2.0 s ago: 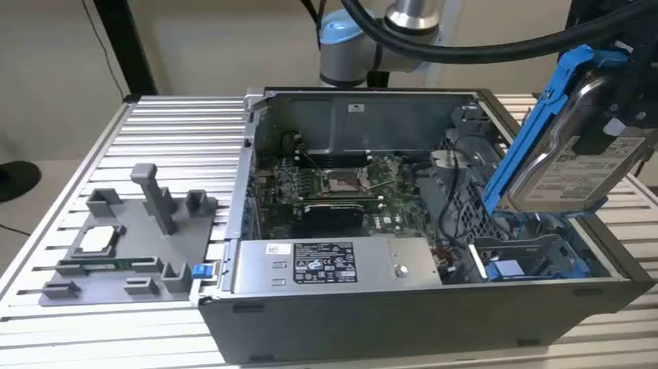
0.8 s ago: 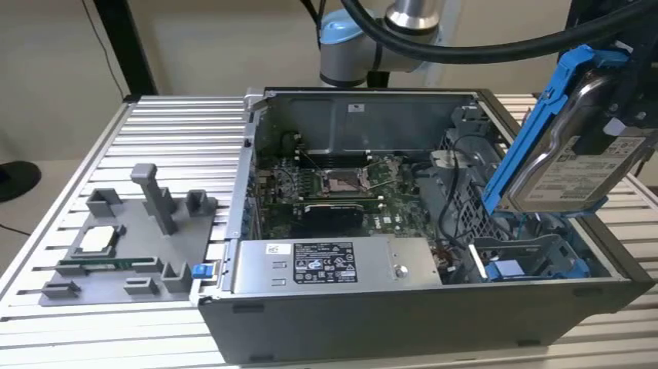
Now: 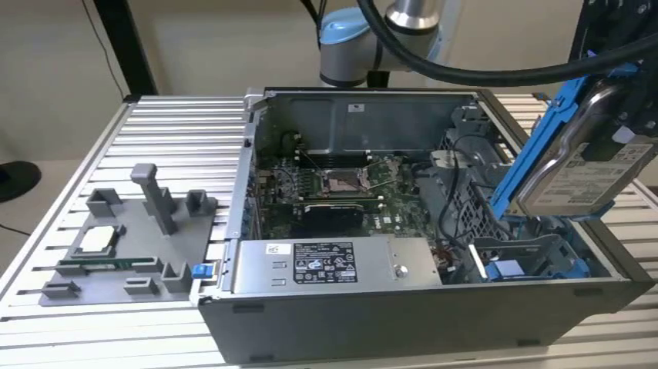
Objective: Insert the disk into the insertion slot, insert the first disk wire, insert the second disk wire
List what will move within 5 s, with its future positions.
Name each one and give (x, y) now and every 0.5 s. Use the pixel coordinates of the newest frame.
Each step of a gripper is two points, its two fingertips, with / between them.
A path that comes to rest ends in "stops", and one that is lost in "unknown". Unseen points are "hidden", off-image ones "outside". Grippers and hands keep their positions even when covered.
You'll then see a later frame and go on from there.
hard disk in blue caddy: (578, 146) (580, 154) (579, 161) (571, 172) (562, 182) (560, 185) (556, 190) (554, 193) (553, 196) (550, 199) (548, 203)
gripper: (581, 146)/(581, 146) (586, 155)/(586, 155) (582, 163)/(582, 163) (576, 170)/(576, 170) (570, 178)/(570, 178) (564, 185)/(564, 185) (560, 190)/(560, 190) (558, 194)/(558, 194) (557, 195)/(557, 195) (554, 198)/(554, 198) (551, 203)/(551, 203)

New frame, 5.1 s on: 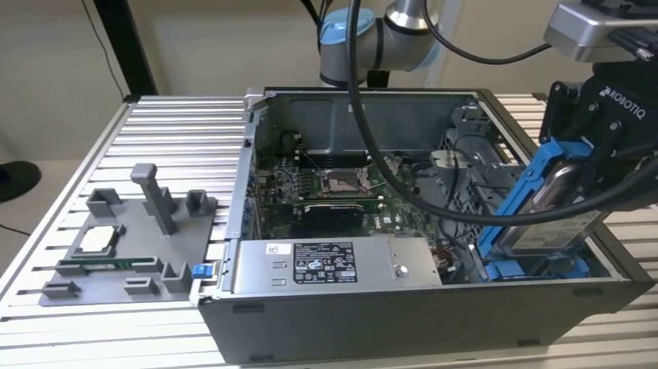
hard disk in blue caddy: (547, 204) (543, 209) (539, 215) (533, 225) (519, 252) (513, 262) stops
gripper: (551, 203)/(551, 203) (548, 207)/(548, 207) (544, 213)/(544, 213) (540, 218)/(540, 218) (526, 180)/(574, 244) (529, 174)/(579, 238) (530, 166)/(580, 229) (519, 157)/(564, 216) (511, 156)/(555, 211) (509, 158)/(554, 213) (523, 192)/(523, 192)

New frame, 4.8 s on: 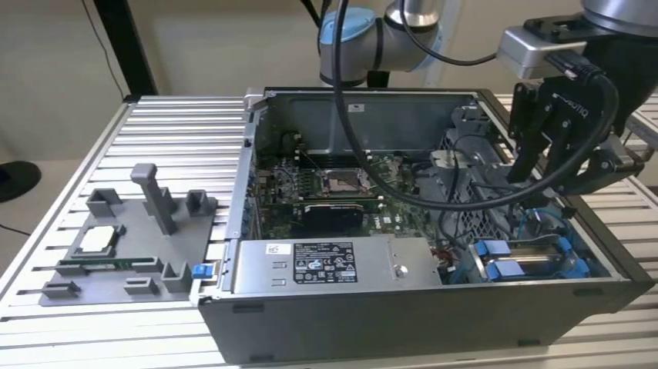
black disk wire with connector: (517, 206) (517, 206) (517, 206) (517, 206) (517, 206) (518, 206) (520, 208) (525, 212) (527, 215) stops
gripper: (508, 158)/(554, 213) (523, 192)/(523, 192) (523, 193)/(523, 193) (522, 193)/(522, 193) (521, 192)/(521, 192) (523, 191)/(523, 191) (531, 196)/(531, 196) (540, 203)/(540, 203) (548, 210)/(548, 210) (554, 214)/(554, 214) (554, 214)/(554, 214)

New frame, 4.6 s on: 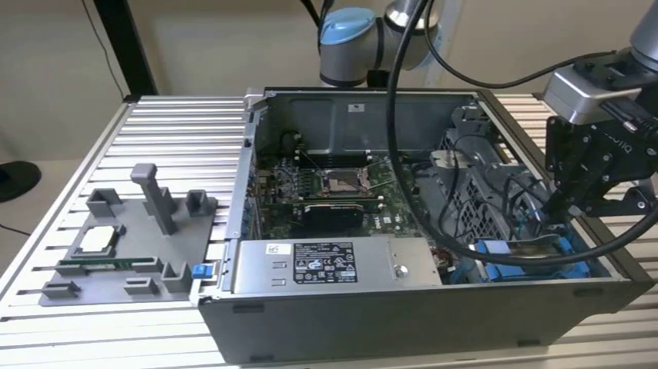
gripper: (554, 214)/(554, 214) (555, 215)/(555, 215) (552, 219)/(552, 219) (551, 222)/(551, 222) (549, 224)/(549, 224) (545, 226)/(545, 226) (547, 227)/(547, 227) stops

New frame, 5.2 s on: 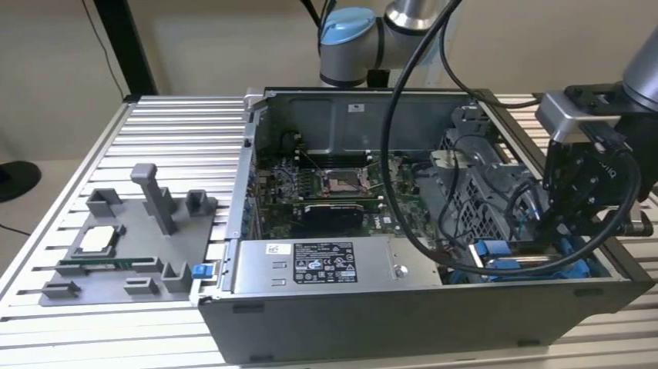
gripper: (546, 232)/(546, 232) (546, 233)/(546, 233) (545, 233)/(545, 233) (544, 235)/(544, 235) (543, 236)/(543, 236) (542, 238)/(542, 238) (541, 239)/(541, 239) (539, 241)/(539, 241) (532, 202)/(568, 262) (540, 189)/(580, 250) (549, 176)/(592, 238)

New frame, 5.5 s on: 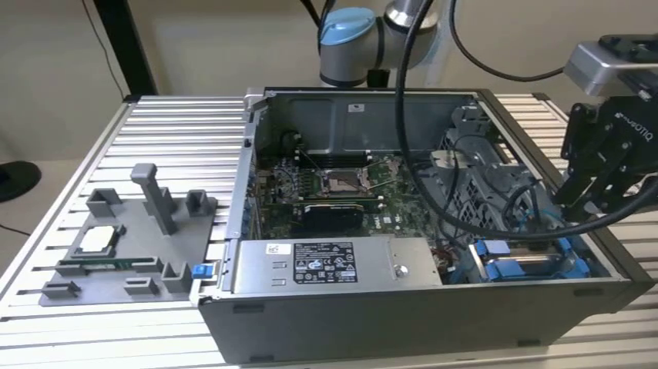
gripper: (554, 173)/(598, 234) (562, 171)/(607, 230) (567, 168)/(612, 225) (563, 165)/(606, 220) (561, 166)/(604, 221) (559, 169)/(602, 224) (561, 171)/(604, 226) (563, 173)/(606, 229) stops

